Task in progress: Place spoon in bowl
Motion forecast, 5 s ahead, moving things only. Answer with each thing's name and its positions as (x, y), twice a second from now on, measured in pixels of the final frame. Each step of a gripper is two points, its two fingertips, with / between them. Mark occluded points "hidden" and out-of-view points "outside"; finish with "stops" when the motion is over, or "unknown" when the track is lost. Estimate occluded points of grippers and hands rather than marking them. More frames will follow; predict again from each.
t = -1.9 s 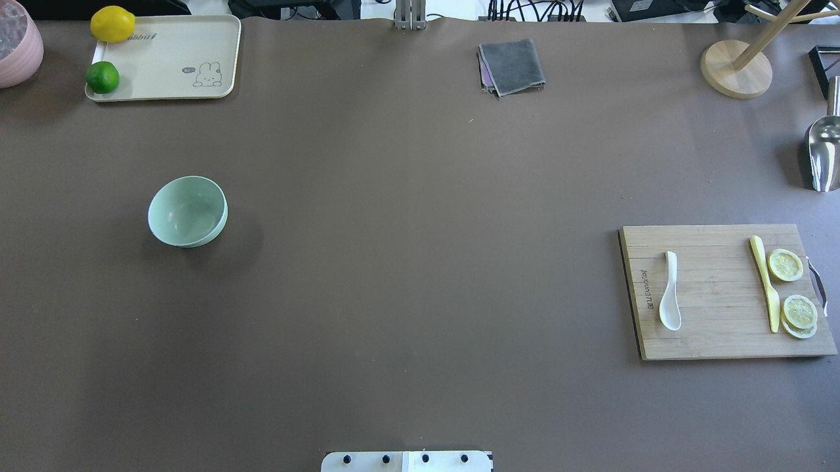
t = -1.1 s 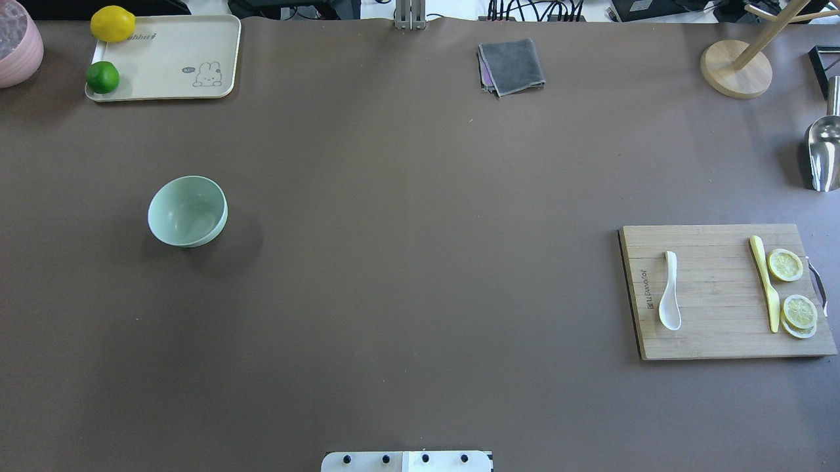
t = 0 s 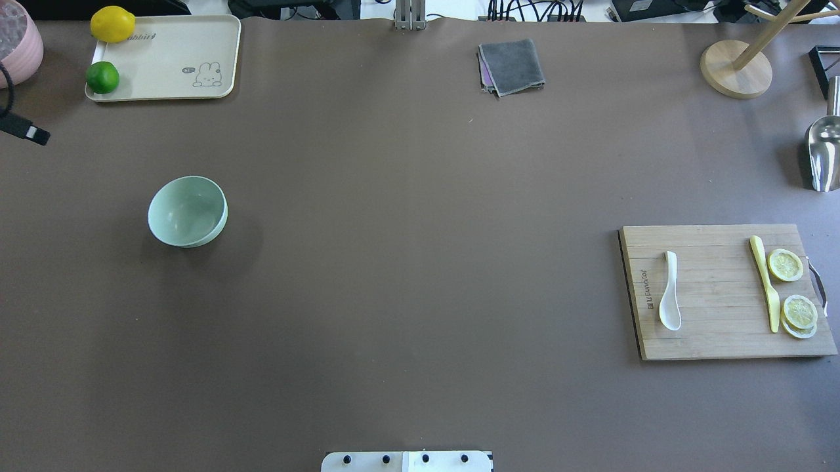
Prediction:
mint green bowl: (188, 211) (188, 211) (188, 211) (195, 209) (234, 206) (333, 218) (392, 248) stops
robot's left gripper: (9, 124)/(48, 140) (101, 167)/(140, 177) (135, 195)/(171, 204) (163, 208)/(172, 211) (209, 192)/(211, 192) (313, 215)/(316, 215) (358, 242)/(360, 243) (349, 229)/(371, 232) (195, 130)/(242, 144) (14, 86)/(58, 110) outside/(23, 117)
robot's right gripper: outside outside outside outside outside outside outside outside outside (799, 220)/outside (699, 254)/(751, 264)

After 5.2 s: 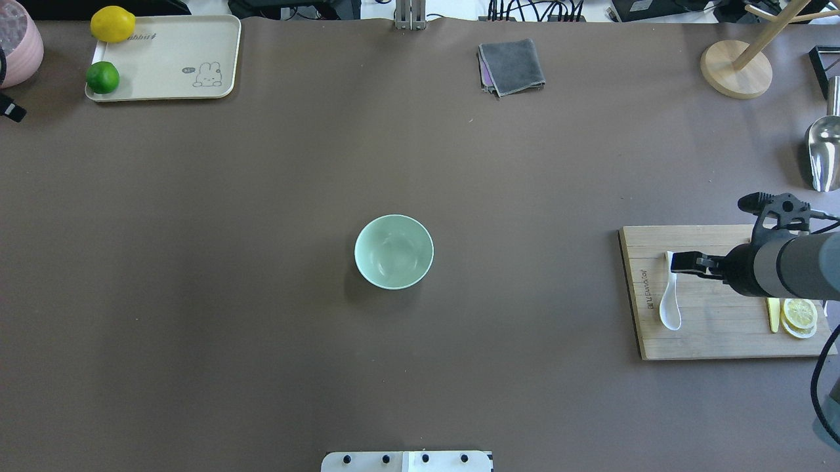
white soup spoon: (671, 292) (671, 292) (671, 292) (667, 291) (663, 289) (604, 266) (488, 237) (405, 226) (406, 246) stops
robot's left gripper: outside/(20, 116) outside/(18, 115) outside/(19, 115) outside/(20, 115) outside/(21, 116) outside/(20, 117) outside/(20, 118) outside/(15, 125) outside/(15, 127) outside/(14, 127) outside
robot's right gripper: (678, 265)/(727, 275) (662, 280)/(693, 286) (645, 272)/(674, 278) (651, 270)/(676, 276) (658, 271)/(662, 271) (603, 246)/(607, 248) (496, 218)/(499, 220) (420, 207)/(422, 210) (414, 218)/(421, 225) (414, 197)/(450, 225) (494, 169)/(546, 190)

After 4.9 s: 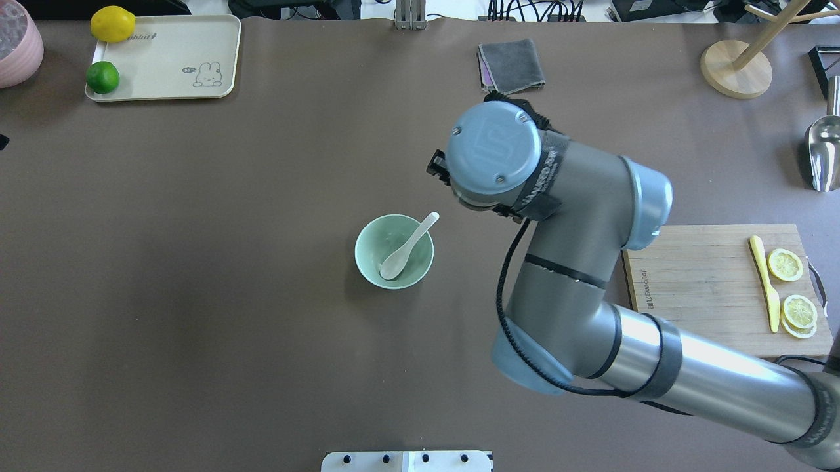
robot's right gripper: (474, 174)/(525, 199) (599, 152)/(658, 160) (783, 157)/outside outside outside outside outside outside outside stops

